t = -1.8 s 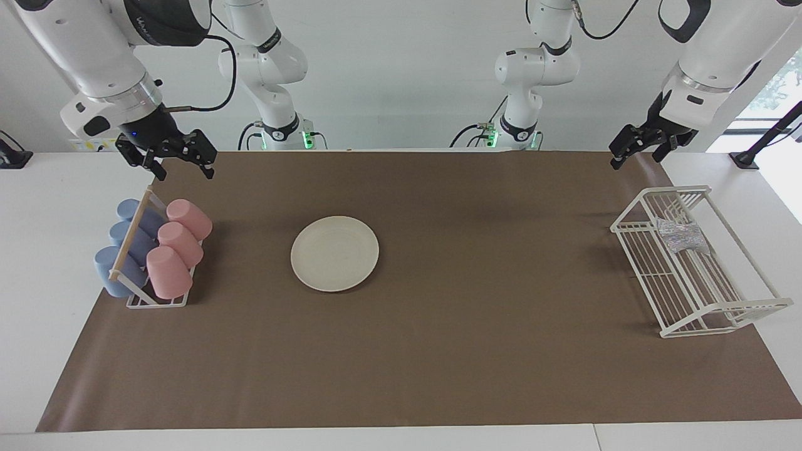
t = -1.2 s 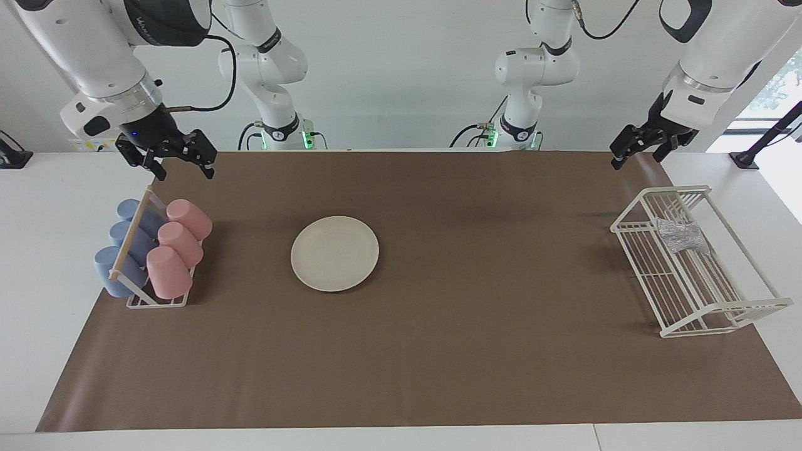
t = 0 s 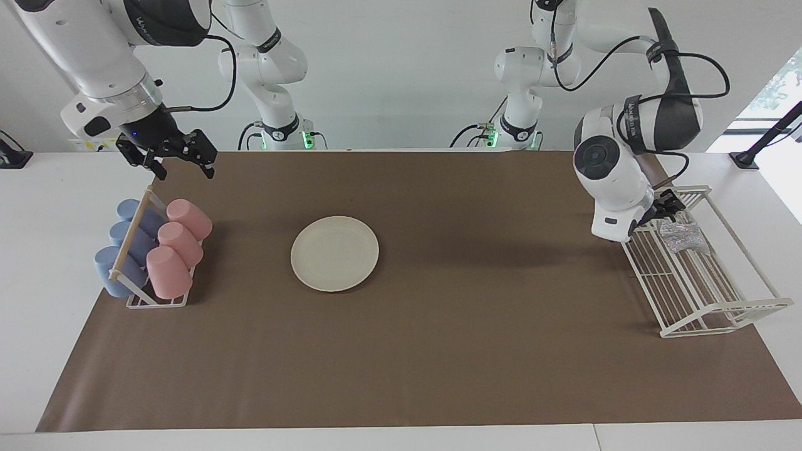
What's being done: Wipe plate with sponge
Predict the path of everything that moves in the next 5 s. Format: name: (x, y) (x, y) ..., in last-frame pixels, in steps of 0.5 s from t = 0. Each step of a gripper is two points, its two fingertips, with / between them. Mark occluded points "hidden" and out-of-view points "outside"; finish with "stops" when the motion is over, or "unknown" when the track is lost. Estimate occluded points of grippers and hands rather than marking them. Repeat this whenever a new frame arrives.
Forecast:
silvery grey sponge: (682, 236) (682, 236) (682, 236) (683, 236) (687, 236) (680, 219) (623, 197) (563, 178) (513, 175) (472, 173) (459, 173)
robot's left gripper: (634, 243)/(673, 224) (645, 243)/(682, 223) (651, 242)/(687, 223) (664, 240)/(682, 230) (674, 237)/(675, 236) (680, 211)/(681, 210) (629, 190)/(630, 189) (578, 170)/(579, 170) (519, 168)/(519, 168) (483, 164)/(483, 165) (472, 167)/(472, 168)
robot's right gripper: (165, 177)/(210, 176) (197, 163)/(232, 178) (262, 140)/(275, 171) (320, 122)/(322, 155) (328, 134)/(329, 166) (362, 146)/(359, 179) (408, 159)/(403, 191) (406, 158)/(403, 190) (405, 158)/(402, 190) (408, 160)/(408, 189) (424, 155)/(427, 183)

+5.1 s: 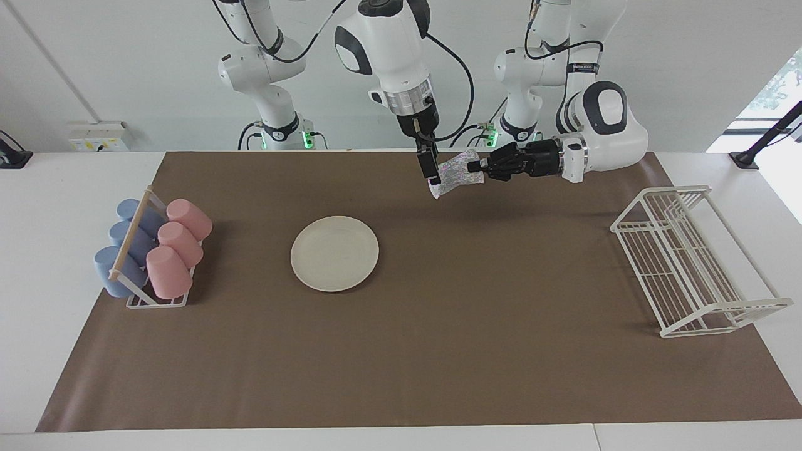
silvery grey sponge: (455, 173) (451, 173) (451, 173) (444, 178) (415, 201) (373, 236) (346, 249) (327, 254) (342, 248) (345, 247) (321, 254)
robot's left gripper: (472, 167)/(471, 168) (468, 166)/(468, 167) (468, 166)/(468, 167) (469, 162)/(467, 170) (475, 159)/(474, 178) (502, 167)/(505, 186) (525, 170)/(533, 186) (536, 177)/(546, 191) stops
robot's right gripper: (434, 157)/(436, 184) (442, 164)/(448, 190) (446, 177)/(447, 184) (446, 179)/(447, 182) (387, 225)/(388, 228) (361, 248)/(362, 251) (348, 252)/(349, 255) (317, 262)/(318, 264) (339, 254)/(340, 256) (339, 253)/(341, 255) (316, 260)/(318, 263)

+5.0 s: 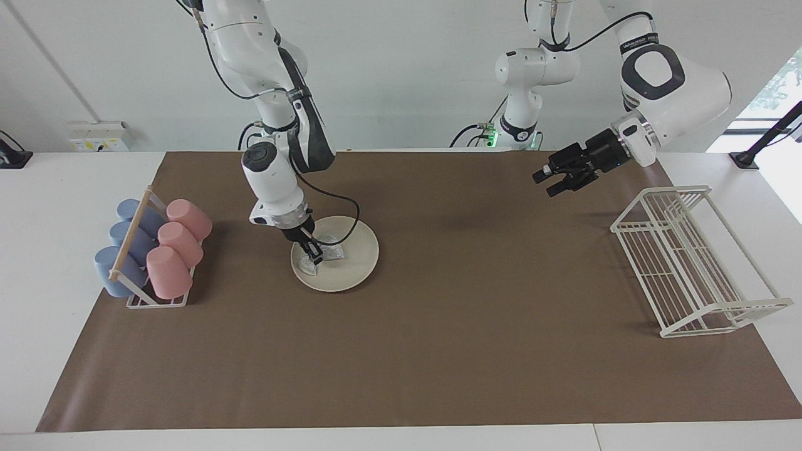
silvery grey sponge: (321, 254) (346, 246) (357, 232) (385, 197) (396, 174) (397, 169) (398, 169) (399, 169) (399, 171) (401, 173) (419, 182)
robot's left gripper: (537, 179)/(550, 192) (537, 179)/(550, 192) (537, 180)/(550, 192) (536, 179)/(549, 192) (518, 173)/(529, 188) (465, 151)/(473, 172) (422, 145)/(429, 166) (403, 152)/(410, 166) (404, 158)/(405, 160) (405, 159)/(406, 161) (425, 172)/(425, 173)
robot's right gripper: (316, 260)/(318, 263) (343, 251)/(344, 253) (347, 248)/(349, 250) (379, 203)/(380, 206) (392, 174)/(393, 177) (392, 174)/(393, 177) (393, 174)/(394, 177) (393, 174)/(394, 177) (394, 174)/(394, 177) (390, 165)/(395, 178) (333, 159)/(357, 180)

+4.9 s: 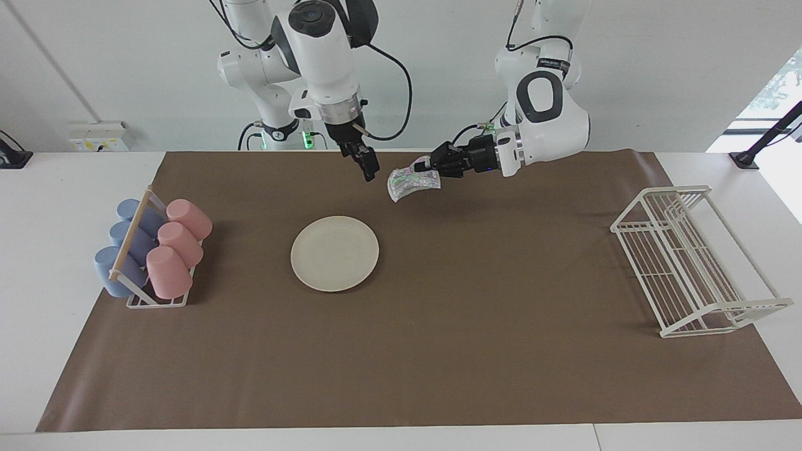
silvery grey sponge: (414, 180) (455, 193) (483, 200) (527, 201) (587, 201) (641, 209) (674, 224) (694, 235) (694, 244) (689, 250) (688, 249)
robot's left gripper: (419, 169)/(420, 170) (456, 184)/(458, 184) (486, 189)/(488, 189) (524, 187)/(526, 186) (581, 186)/(584, 185) (634, 196)/(637, 195) (668, 213)/(671, 211) (688, 227)/(691, 225) (680, 233)/(683, 232) (675, 242)/(683, 237) (656, 250)/(689, 231)
robot's right gripper: (344, 157)/(366, 179) (272, 173)/(303, 187) (262, 179)/(299, 182) (226, 188)/(267, 186) (182, 180)/(226, 179) (177, 178)/(222, 176) stops

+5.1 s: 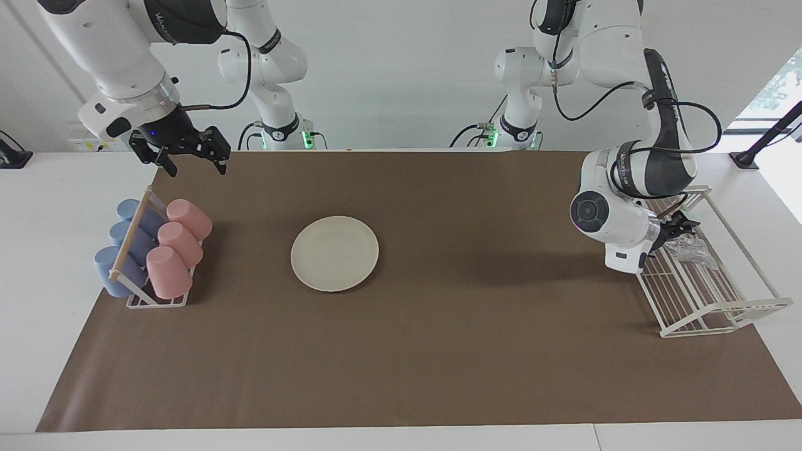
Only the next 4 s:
robot's left gripper: (654, 252)/(690, 230) (651, 243)/(688, 219) (630, 213)/(665, 195) (620, 164)/(655, 152) (611, 171)/(643, 160) (610, 159)/(649, 152) (604, 162)/(645, 161) (607, 165)/(647, 164) (613, 174)/(653, 172)
robot's right gripper: (176, 173)/(222, 171) (188, 173)/(234, 171) (193, 173)/(238, 171) stops

